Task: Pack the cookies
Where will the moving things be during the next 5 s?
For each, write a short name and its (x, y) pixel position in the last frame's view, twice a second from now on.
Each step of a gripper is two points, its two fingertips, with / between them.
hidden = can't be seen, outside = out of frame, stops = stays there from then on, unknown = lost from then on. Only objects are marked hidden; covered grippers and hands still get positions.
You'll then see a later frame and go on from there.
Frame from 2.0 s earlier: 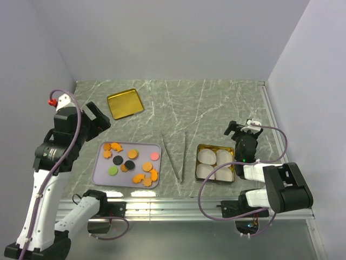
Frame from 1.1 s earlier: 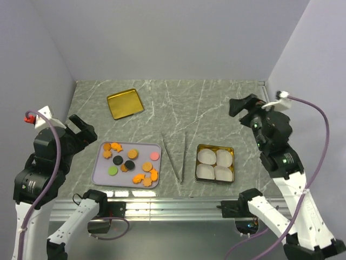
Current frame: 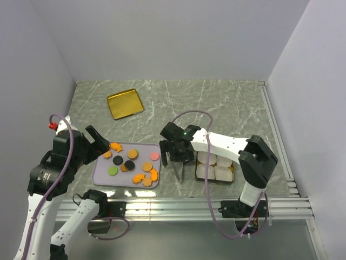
metal tongs: (176, 156) (176, 156) (176, 156) (176, 156) (177, 156) (178, 155) (174, 140) (176, 146) (153, 158) (140, 168) (138, 170)
robot's right gripper: (166, 166)/(183, 163) (168, 166)/(185, 164) (168, 162)/(185, 162) (169, 160)/(185, 160) (170, 161)/(185, 161) (174, 163)/(185, 162) (172, 144)/(185, 144) (175, 152)/(187, 150) (151, 163)/(163, 158) (139, 173)/(151, 168) (137, 176)/(149, 171)

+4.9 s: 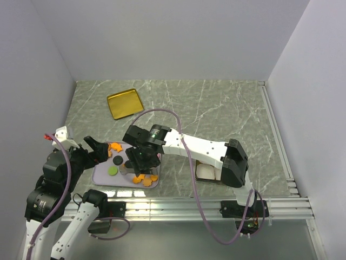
metal tongs: (138, 170) (138, 170) (137, 171) (136, 166) (144, 156) (154, 147) (153, 150) (144, 152) (139, 155) stops
robot's right gripper: (137, 176)/(149, 171) (137, 176)/(147, 172) (137, 176)/(146, 173) (135, 173)/(143, 170) (136, 163)/(145, 161) (156, 150)/(164, 149) (145, 156)/(156, 153) (140, 159)/(152, 154) (139, 162)/(150, 156) (140, 162)/(147, 158) (141, 162)/(148, 158)

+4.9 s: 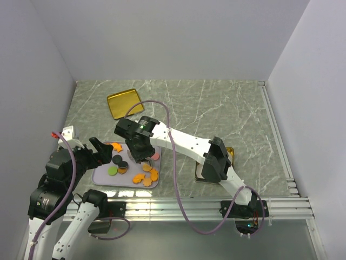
metal tongs: (140, 157) (143, 152) (169, 141) (203, 147) (214, 159) (214, 163) (213, 164) (214, 164) (213, 153) (198, 151) (176, 156)
round orange cookie: hidden (134, 147) (161, 132) (194, 134) (207, 146) (207, 152) (207, 154) stops
robot's right gripper: (141, 162)/(148, 159) (144, 157)/(150, 154) (166, 147)/(173, 145) (202, 151)/(210, 150) (212, 162)/(220, 162) (212, 166)/(219, 166) (212, 168)/(220, 168) (211, 167)/(221, 168) (210, 156)/(220, 156) (191, 150)/(201, 149) (169, 160)/(179, 157)

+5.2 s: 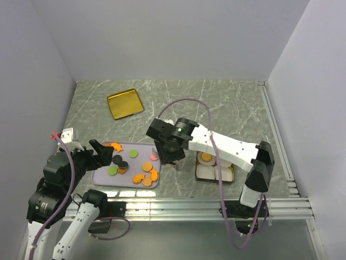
metal tongs: (166, 158) (160, 160) (157, 158) (155, 155) (156, 159) (158, 162) (156, 158) (160, 149) (203, 150) (225, 160) (228, 164)
round pink cookie: (155, 156) hidden hidden hidden hidden hidden hidden (153, 145) (195, 141) (219, 152) (221, 156)
robot's right gripper: (165, 163)/(175, 160) (159, 166)/(169, 162) (156, 164)/(166, 160) (152, 162)/(163, 158) (155, 165)/(165, 161) (156, 168)/(164, 164) (152, 163)/(160, 160) (157, 153)/(165, 150) (202, 151)/(211, 151) (222, 159)/(231, 161) (226, 163)/(235, 165)

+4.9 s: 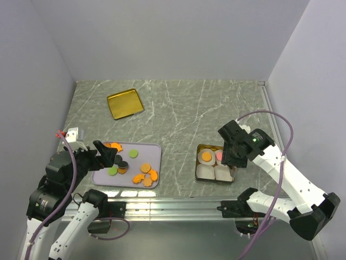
metal tongs: (228, 165) (228, 163) (217, 149) (174, 147) (138, 159) (133, 164) (133, 166) (132, 167) (133, 166) (139, 159) (179, 157)
round black cookie: (123, 165) (123, 165) (123, 165) (123, 165) (123, 165) (123, 165) (123, 165) (123, 165) (123, 164) (129, 156) (168, 148)
robot's right gripper: (226, 164)/(235, 165) (226, 162)/(235, 164) (215, 153)/(224, 154) (166, 154)/(175, 152) (133, 165)/(141, 163) (133, 170)/(142, 166) (132, 173)/(143, 169) (131, 173)/(140, 170) (131, 172)/(138, 169) (141, 163)/(148, 161) (179, 160)/(186, 159)

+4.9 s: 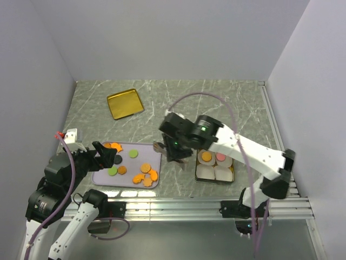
metal tongs: (170, 155) (210, 164) (217, 175) (219, 181) (217, 181) (209, 171) (187, 155) (156, 152) (145, 154) (142, 156) (140, 157)
round black cookie: (159, 147) (198, 152) (205, 163) (208, 169) (207, 173) (207, 174) (207, 174) (207, 174) (207, 174) (207, 174) hidden
robot's right gripper: (170, 159)/(177, 157) (206, 167)/(214, 167) (215, 178)/(222, 179) (216, 184)/(224, 184) (213, 184)/(224, 185) (208, 175)/(219, 175) (187, 160)/(198, 158) (152, 157)/(163, 153) (143, 161)/(152, 155) stops

